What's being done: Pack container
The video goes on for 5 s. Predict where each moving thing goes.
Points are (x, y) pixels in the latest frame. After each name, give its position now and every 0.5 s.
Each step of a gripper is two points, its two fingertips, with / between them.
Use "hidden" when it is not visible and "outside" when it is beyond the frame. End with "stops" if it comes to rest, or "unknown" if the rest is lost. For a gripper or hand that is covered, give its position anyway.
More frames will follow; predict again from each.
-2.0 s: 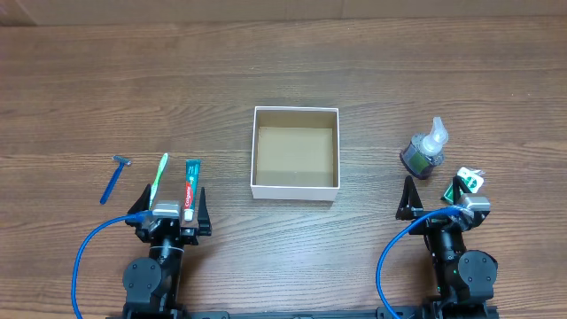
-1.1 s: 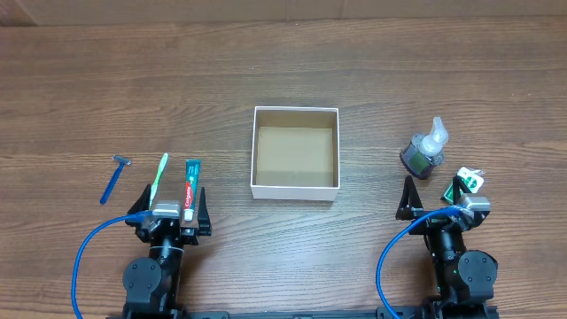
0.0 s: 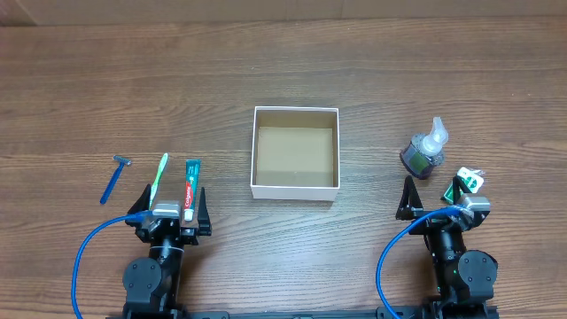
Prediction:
clear pump soap bottle: (425, 150) (425, 150) (425, 150) (425, 150) (425, 150) (425, 150) (425, 150) (425, 150) (426, 160) (426, 163) (389, 150)
robot's left gripper: (153, 186)/(201, 189) (153, 186)/(201, 189) (155, 191)/(202, 191) (139, 198)/(191, 196) (142, 192)/(194, 189) stops
robot's right gripper: (409, 178)/(454, 178) (409, 178)/(454, 178) (397, 184)/(437, 184) (396, 170)/(437, 174) (413, 153)/(460, 166) (407, 144)/(452, 147) (417, 139)/(450, 141) (423, 137)/(444, 139) (428, 137)/(439, 138) (433, 132)/(440, 132) (392, 119)/(399, 118)

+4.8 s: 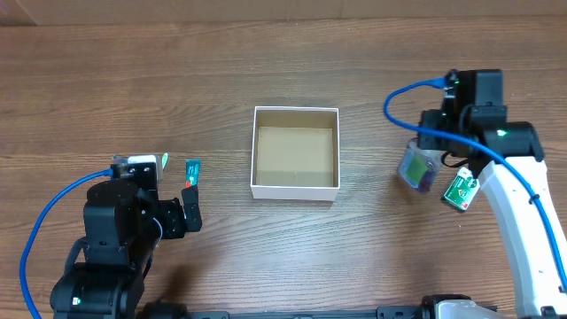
clear pump soap bottle: (423, 158) (338, 137) (304, 127) (292, 130) (282, 127) stops
robot's right gripper: (424, 126)/(431, 126) (334, 108)/(341, 105) (303, 99)/(311, 97) (294, 98)/(301, 97) (288, 100)/(294, 100) (283, 104)/(298, 103) (276, 106)/(299, 104) (269, 113)/(298, 107) (380, 104)/(430, 118) (480, 150)/(511, 188) (448, 170)/(478, 201)

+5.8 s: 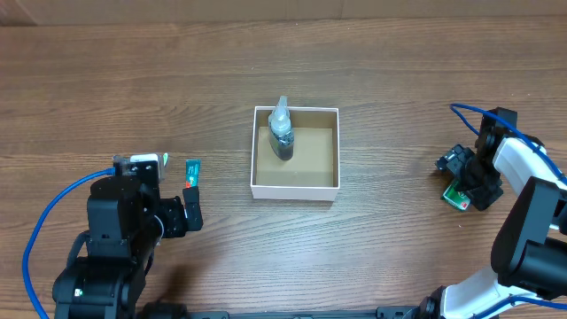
green and white soap packet: (463, 188) (460, 185) (457, 184) (414, 141) (371, 121) (343, 134) (315, 147) stops
robot's left gripper: (145, 195)/(196, 190) (145, 195)/(196, 191) (145, 196)/(196, 191) (145, 196)/(196, 191) (145, 196)/(196, 191) (145, 196)/(196, 191) (145, 196)/(196, 191) (145, 197)/(196, 192) (153, 193)/(200, 183) (173, 194)/(214, 186) (181, 191)/(216, 186)
robot's right gripper: (444, 173)/(472, 201) (450, 179)/(466, 194) (451, 180)/(465, 195) (421, 126)/(442, 135) (319, 119)/(340, 118) (309, 130)/(329, 129) (304, 130)/(334, 128) (374, 90)/(422, 99) (427, 121)/(472, 142) (420, 132)/(464, 151) (420, 132)/(464, 151)

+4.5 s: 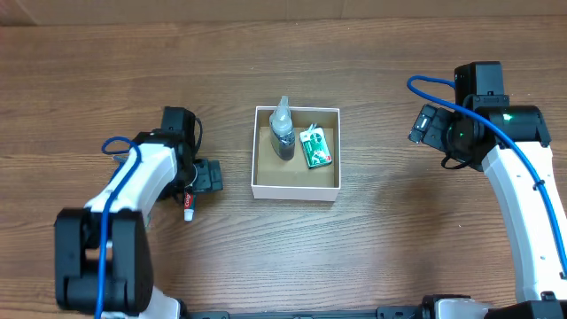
toothpaste tube: (190, 189) (193, 189) (195, 187) (196, 185) hidden hidden hidden hidden (285, 167) stops
green toothbrush: hidden hidden hidden (153, 191) (153, 191) (153, 191) (153, 191) (153, 191) (153, 191) (159, 193) (167, 195)
robot's left gripper: (173, 194)/(214, 186) (181, 191)/(216, 186) (194, 193)/(205, 191) (199, 191)/(201, 191) (226, 123)/(226, 123) (292, 155)/(292, 155) (274, 153)/(292, 172) (146, 126)/(189, 126) (145, 181)/(179, 173) (155, 189)/(185, 181) (168, 187)/(174, 186)

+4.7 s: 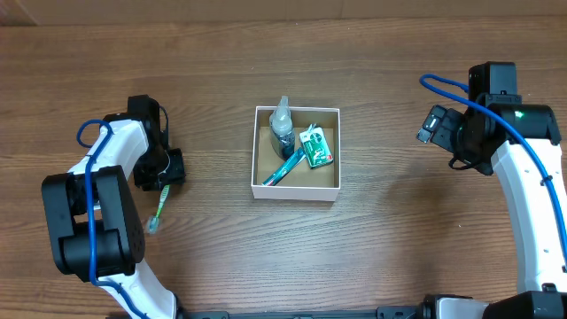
green toothbrush: (163, 195) (170, 196) (171, 197) (226, 162) hidden hidden hidden hidden hidden (295, 158) (295, 158)
robot's left gripper: (163, 188)/(180, 183) (170, 187)/(171, 187) (171, 188)/(171, 188) (237, 143)/(237, 143) (291, 161)/(291, 161) (314, 144)/(314, 144) (312, 159)/(312, 159) (306, 145)/(314, 163) (140, 99)/(190, 105) (76, 172)/(117, 154) (100, 186)/(137, 171)
robot's right gripper: (427, 133)/(470, 156) (427, 134)/(470, 156) (427, 134)/(470, 156) (426, 134)/(470, 156) (450, 136)/(491, 164) stops

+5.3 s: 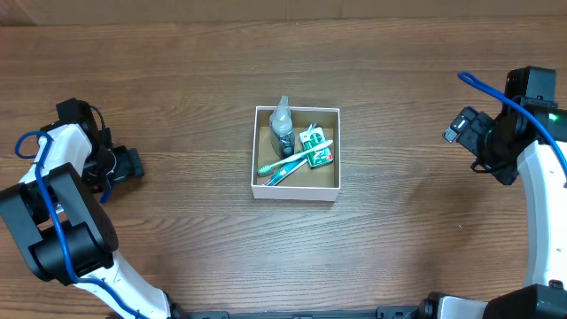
blue razor: (114, 178) (116, 179) (121, 177) (126, 174) (133, 169) hidden hidden (299, 176) stops
robot's left gripper: (105, 189)/(139, 175) (119, 184)/(133, 178) (123, 182)/(127, 181) (125, 182)/(126, 181) (160, 130)/(160, 130) (282, 135)/(283, 135) (291, 160)/(298, 168) (268, 112)/(296, 137) (156, 92)/(207, 89) (134, 112)/(186, 105) (118, 201)/(173, 190)
robot's right gripper: (451, 136)/(491, 166) (451, 136)/(491, 166) (451, 136)/(491, 166) (451, 136)/(491, 166) (451, 136)/(491, 166) (451, 136)/(490, 166) (451, 136)/(490, 166) (445, 131)/(486, 157) (393, 93)/(438, 102) (405, 109)/(453, 120) (420, 177)/(468, 187)

